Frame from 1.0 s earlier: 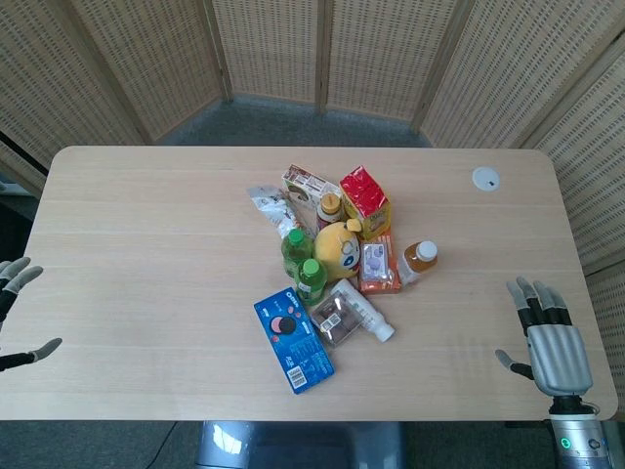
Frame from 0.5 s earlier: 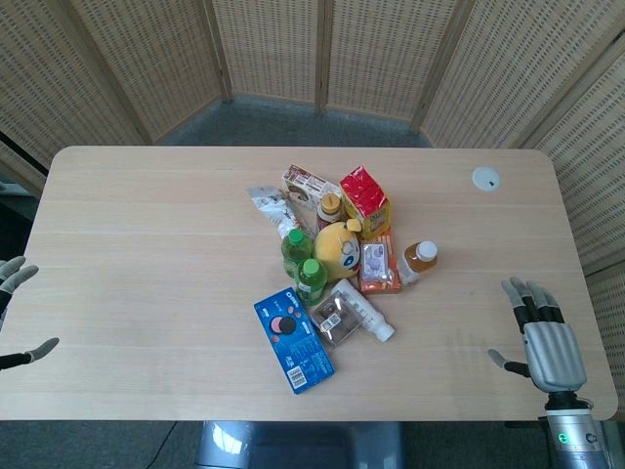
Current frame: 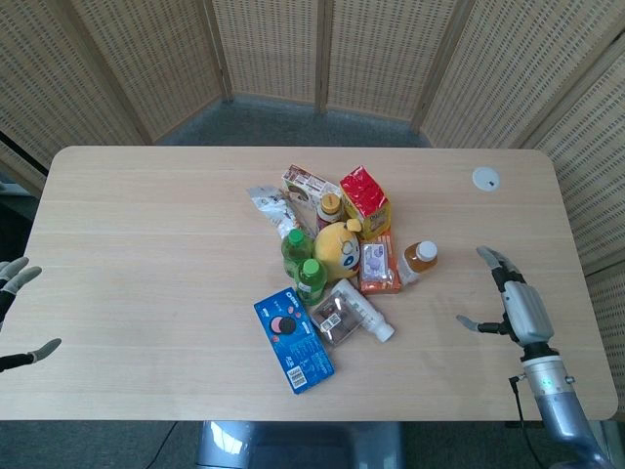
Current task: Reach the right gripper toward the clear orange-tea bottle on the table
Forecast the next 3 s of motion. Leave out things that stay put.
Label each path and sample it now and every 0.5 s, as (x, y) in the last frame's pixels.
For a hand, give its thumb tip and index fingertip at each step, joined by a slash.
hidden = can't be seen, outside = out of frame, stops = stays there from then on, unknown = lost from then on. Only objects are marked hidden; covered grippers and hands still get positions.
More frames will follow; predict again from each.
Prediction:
clear orange-tea bottle with white cap: (416, 262) (416, 262) (416, 262) (412, 272) (411, 273) (405, 256) (404, 239)
left robot hand: (61, 340)/(42, 269) (61, 339)/(42, 269) (58, 338)/(38, 268) (53, 336)/(29, 265) stops
right robot hand: (457, 317)/(478, 248) (428, 278)/(451, 214) (407, 278)/(432, 222) (403, 264)/(415, 243) (403, 253)/(420, 234) (397, 233)/(415, 211) (395, 218)/(414, 192)

